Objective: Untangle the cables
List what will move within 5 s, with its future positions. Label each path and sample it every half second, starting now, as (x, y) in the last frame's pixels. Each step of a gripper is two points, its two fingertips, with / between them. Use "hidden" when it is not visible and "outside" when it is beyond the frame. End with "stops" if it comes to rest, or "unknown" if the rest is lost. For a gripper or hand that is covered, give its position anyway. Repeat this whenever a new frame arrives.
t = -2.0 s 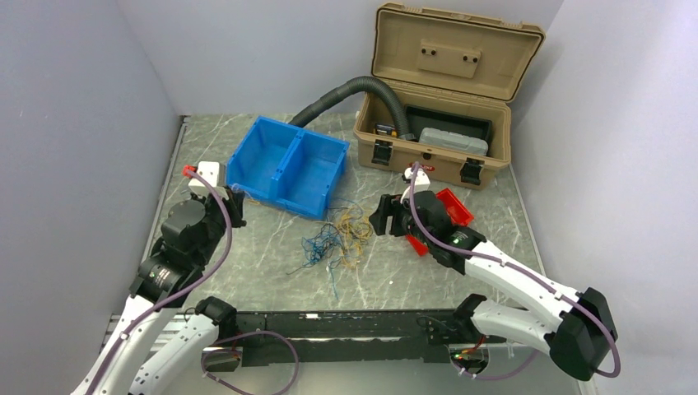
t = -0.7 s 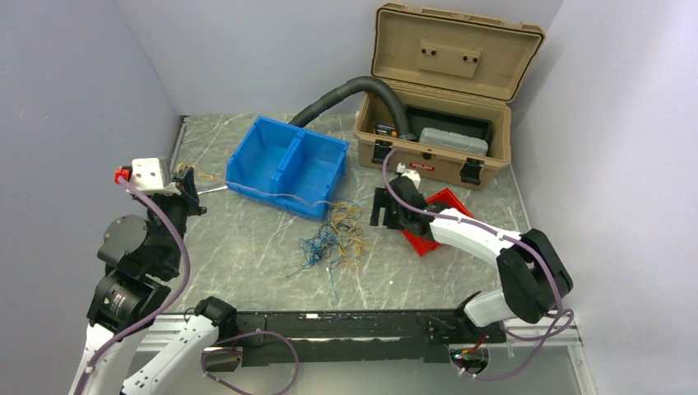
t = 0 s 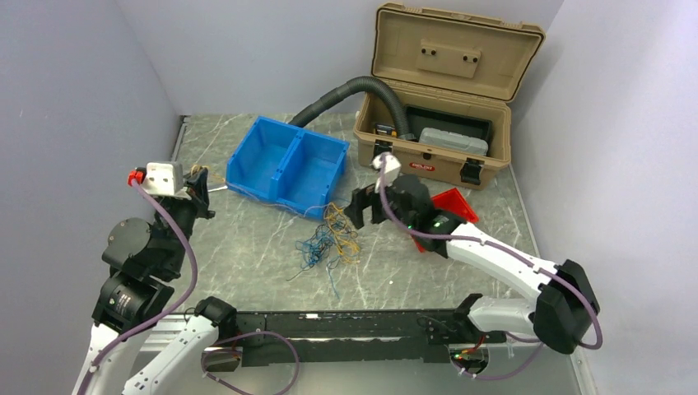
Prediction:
tangle of blue, yellow and black cables: (329, 241) (329, 242) (329, 243) (318, 242) (319, 240) (321, 239) (321, 237) (321, 239) (317, 244) (319, 240) (351, 229)
thin pinkish-orange cable: (277, 204) (265, 198) (262, 196) (288, 196) (307, 201) (316, 200) (317, 200) (320, 202) (316, 204) (307, 197) (287, 189)
thin pinkish-orange cable: (339, 235) (339, 237) (339, 238) (322, 238) (318, 242) (317, 242) (319, 241) (319, 242) (314, 245) (321, 240) (343, 230)
robot's left gripper: (205, 166)/(205, 166) (190, 159)/(190, 159) (185, 159)/(185, 159) (243, 172)/(243, 172) (282, 177)/(304, 192) (279, 178)/(302, 190) (289, 177)/(309, 193) (310, 184)/(314, 188) (304, 185)/(304, 185) (275, 167)/(275, 167) (205, 159)/(205, 159)
robot's right gripper: (344, 210)/(370, 197) (304, 222)/(323, 197) (302, 220)/(306, 212) (298, 191)/(299, 190) (303, 187)/(303, 187) (312, 181)/(312, 181) (312, 184)/(312, 184) (310, 185)/(310, 185) (306, 211)/(320, 197) (323, 226)/(332, 220) (373, 212)/(374, 211)

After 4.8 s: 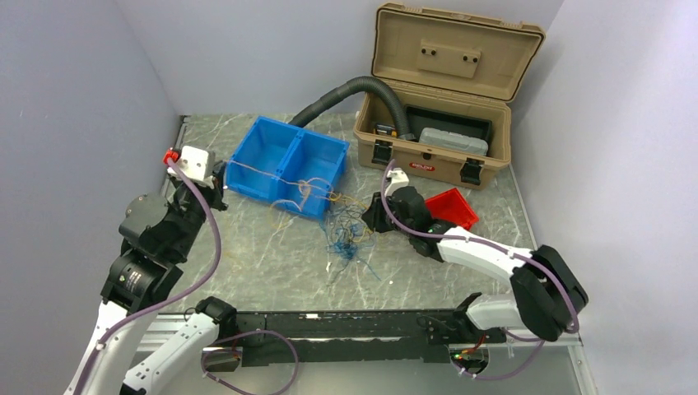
tangle of blue, yellow and black cables: (346, 230) (363, 225) (363, 231) (362, 234) (358, 236) (358, 236) (358, 236) (358, 236) (357, 234) stops
thin pinkish-orange cable: (292, 189) (275, 189) (280, 190) (279, 190) (274, 191) (275, 191) (270, 188) (264, 184) (208, 188) (198, 206) (225, 229)
thin pinkish-orange cable: (339, 232) (352, 226) (351, 231) (349, 234) stops
robot's left gripper: (224, 160)/(224, 160) (168, 154)/(168, 154) (203, 150)/(203, 150) (216, 160)/(216, 160) (201, 152)/(201, 152) (205, 154)/(205, 154) (205, 155)/(205, 155) (199, 155)/(199, 155) (169, 153)/(169, 153) (190, 153)/(190, 153) (232, 163)/(232, 163)
robot's right gripper: (362, 216)/(367, 215) (389, 217)/(390, 217) (378, 226)/(394, 224) (357, 223)/(378, 210) (335, 212)/(353, 190) (330, 213)/(346, 188) (308, 222)/(319, 192) (297, 203)/(302, 193) (345, 196)/(345, 195) (367, 217)/(367, 217) (372, 221)/(373, 220)

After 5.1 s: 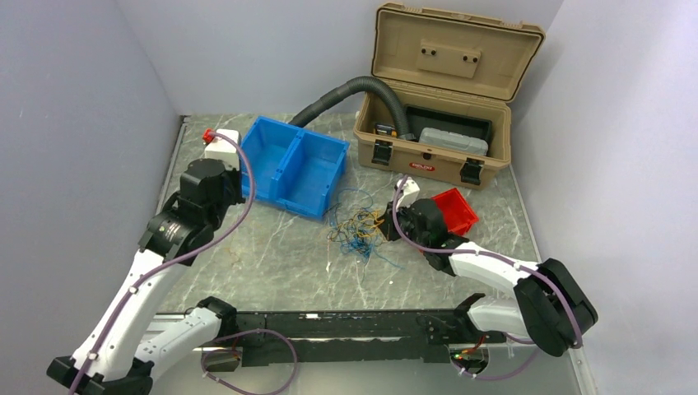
thin pinkish-orange cable: (232, 236) (234, 264) (253, 277) (249, 284) (249, 281) (246, 249) (243, 216) (241, 185) (245, 168) (248, 151) (251, 159)
robot's left gripper: (234, 175)/(234, 175) (220, 208)/(255, 206) (237, 240)/(270, 234) (269, 253)/(300, 253) (276, 247)/(288, 247) (270, 236)/(270, 236) (249, 175)/(249, 175) (236, 121)/(236, 121) (225, 76)/(225, 76) (246, 82)/(246, 82) (258, 147)/(258, 147)

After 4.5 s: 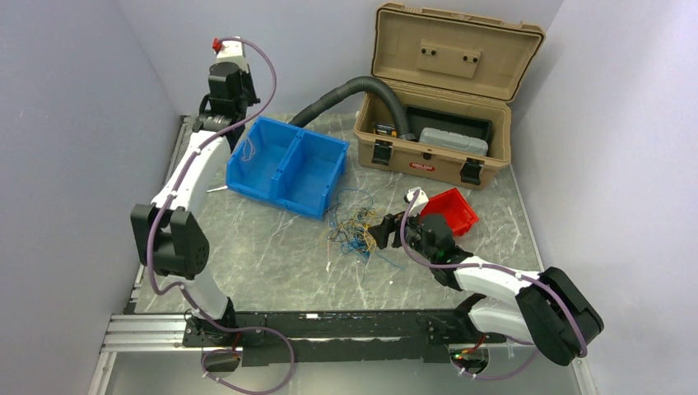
thin pinkish-orange cable: (249, 150) (251, 159) (254, 169) (256, 176) stops
thin pinkish-orange cable: (345, 237) (345, 237) (345, 237) (345, 237) (345, 237) (345, 237) (345, 237) (345, 237) (344, 236) (339, 228) (340, 222)
robot's left gripper: (247, 84)/(247, 84) (258, 148)/(258, 148) (261, 154)/(261, 154) (252, 160)/(274, 156) (250, 146)/(282, 141) (282, 190)/(311, 193) (318, 215)/(341, 227) (329, 229)/(345, 241) (334, 230)/(334, 230) (326, 222)/(326, 222) (332, 212)/(332, 212)
robot's right gripper: (369, 228)/(388, 219) (369, 227)/(388, 219) (368, 228)/(388, 219) (368, 228)/(388, 219) (370, 227)/(390, 219) (370, 230)/(390, 224) (370, 232)/(390, 225) (369, 234)/(388, 226) (367, 235)/(385, 226) (362, 237)/(379, 227) (341, 229)/(363, 219)

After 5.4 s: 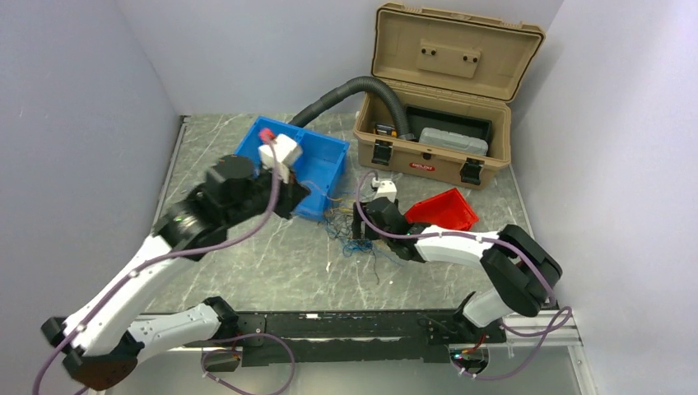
thin pinkish-orange cable: (330, 203) (265, 165) (258, 175) (247, 150) (236, 140) (249, 146) (251, 150) (244, 136) (241, 128) (246, 132) (251, 137)
robot's left gripper: (309, 190)/(309, 190) (233, 155)/(233, 155) (235, 150)/(235, 150) (223, 121)/(223, 121) (224, 103)/(224, 103) (244, 121)/(244, 121) (251, 128)/(251, 128) (228, 87)/(228, 87) (223, 59)/(223, 59) (224, 54)/(224, 54) (244, 80)/(244, 80)
robot's right gripper: (353, 224)/(377, 222) (379, 222)/(400, 221) (368, 218)/(392, 212) stops

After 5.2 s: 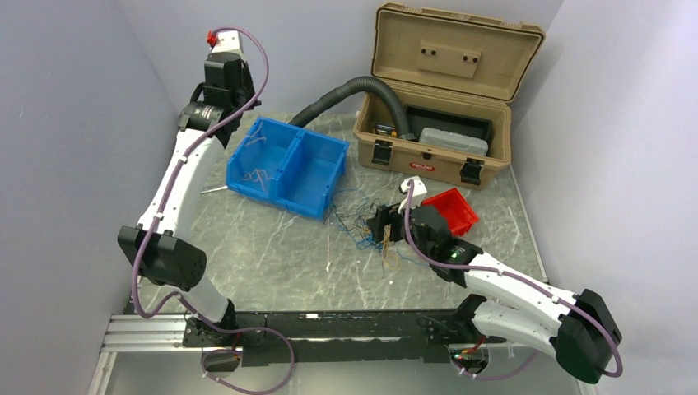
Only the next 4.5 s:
tangle of blue, yellow and black cables: (368, 227) (368, 227) (368, 227) (368, 227) (368, 227) (366, 228) (360, 232) (351, 238) (351, 241) (348, 233)
thin pinkish-orange cable: (253, 139) (258, 152) (260, 160) (258, 164) (259, 164) (258, 157) stops
robot's left gripper: (247, 92)/(247, 92) (247, 148)/(247, 148) (252, 153)/(252, 153) (265, 150)/(265, 150) (252, 137)/(276, 134) (278, 175)/(308, 177) (294, 210)/(319, 218) (315, 227)/(334, 234) (335, 237)/(343, 239) (331, 237)/(331, 237)
robot's right gripper: (368, 220)/(392, 212) (368, 220)/(392, 211) (367, 219)/(392, 211) (369, 221)/(393, 212) (374, 226)/(400, 221) (372, 229)/(398, 226) (344, 247)/(362, 242) (356, 228)/(375, 226) (361, 238)/(369, 238) (379, 228)/(380, 228)

